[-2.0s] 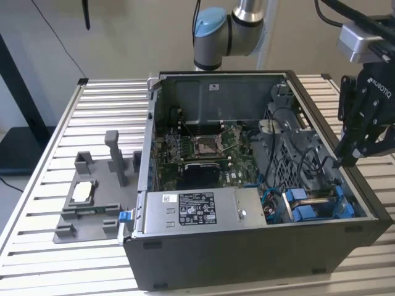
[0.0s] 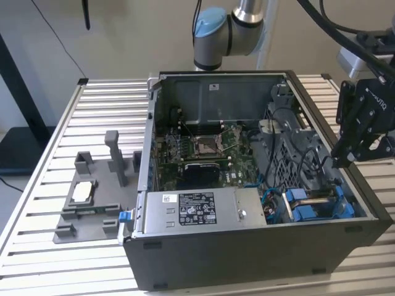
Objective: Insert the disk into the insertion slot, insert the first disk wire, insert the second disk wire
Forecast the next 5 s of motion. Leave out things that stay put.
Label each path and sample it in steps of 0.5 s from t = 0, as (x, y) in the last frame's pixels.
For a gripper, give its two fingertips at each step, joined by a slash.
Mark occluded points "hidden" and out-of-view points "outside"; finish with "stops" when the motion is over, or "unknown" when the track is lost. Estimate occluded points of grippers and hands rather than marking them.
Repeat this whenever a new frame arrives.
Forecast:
black disk cable with connector: (320, 165) (320, 164) (320, 164) (320, 163) (319, 163) (319, 162) (317, 160) (314, 157) (312, 155) (310, 155) (307, 154)
black Robotiq gripper: (333, 158)/(340, 167) (332, 161)/(338, 166) (332, 163)/(335, 166) (332, 163)/(335, 165) (331, 163)/(334, 165) (331, 162)/(334, 165) (328, 159)/(331, 162) (325, 156)/(328, 158) (323, 154)/(326, 156) (319, 153)/(322, 155) (316, 153)/(319, 155)

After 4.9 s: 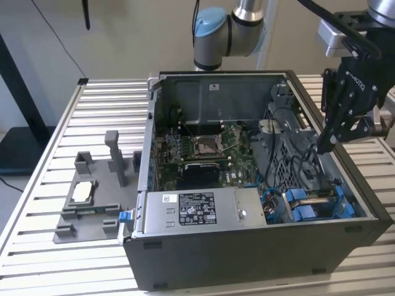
black disk cable with connector: (307, 154) (305, 155) (303, 155) (301, 156) (299, 157) (300, 159) (301, 159) (301, 161) (302, 162) (304, 165) (305, 167)
black Robotiq gripper: (317, 152)/(320, 155) (314, 153)/(317, 156) (310, 154)/(314, 157) (307, 156)/(310, 158) (304, 157)/(307, 159) (306, 160)/(309, 163) (306, 161)/(309, 163) (308, 163)/(311, 165) (309, 165)/(312, 168) (311, 169)/(314, 171) (312, 172)/(315, 174)

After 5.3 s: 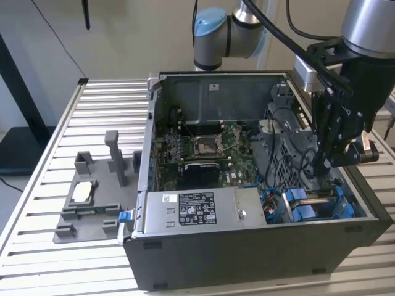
black disk cable with connector: (306, 168) (307, 171) (307, 174) (307, 177) (307, 178) (307, 179) (308, 180) stops
black Robotiq gripper: (313, 174)/(316, 176) (314, 177)/(317, 179) (314, 180)/(317, 183) (314, 184)/(317, 186) (314, 185)/(317, 188) (314, 185)/(317, 188) (315, 188)/(318, 190) stops

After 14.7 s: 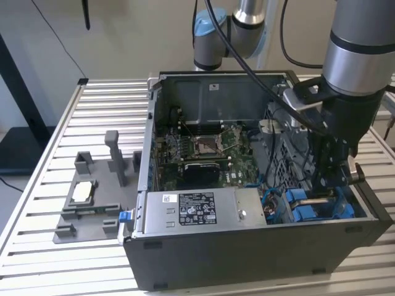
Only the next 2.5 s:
black Robotiq gripper: (314, 191)/(317, 194) (314, 187)/(319, 195) (315, 182)/(321, 192) (317, 175)/(323, 185) (322, 165)/(329, 175) (326, 157)/(334, 166)

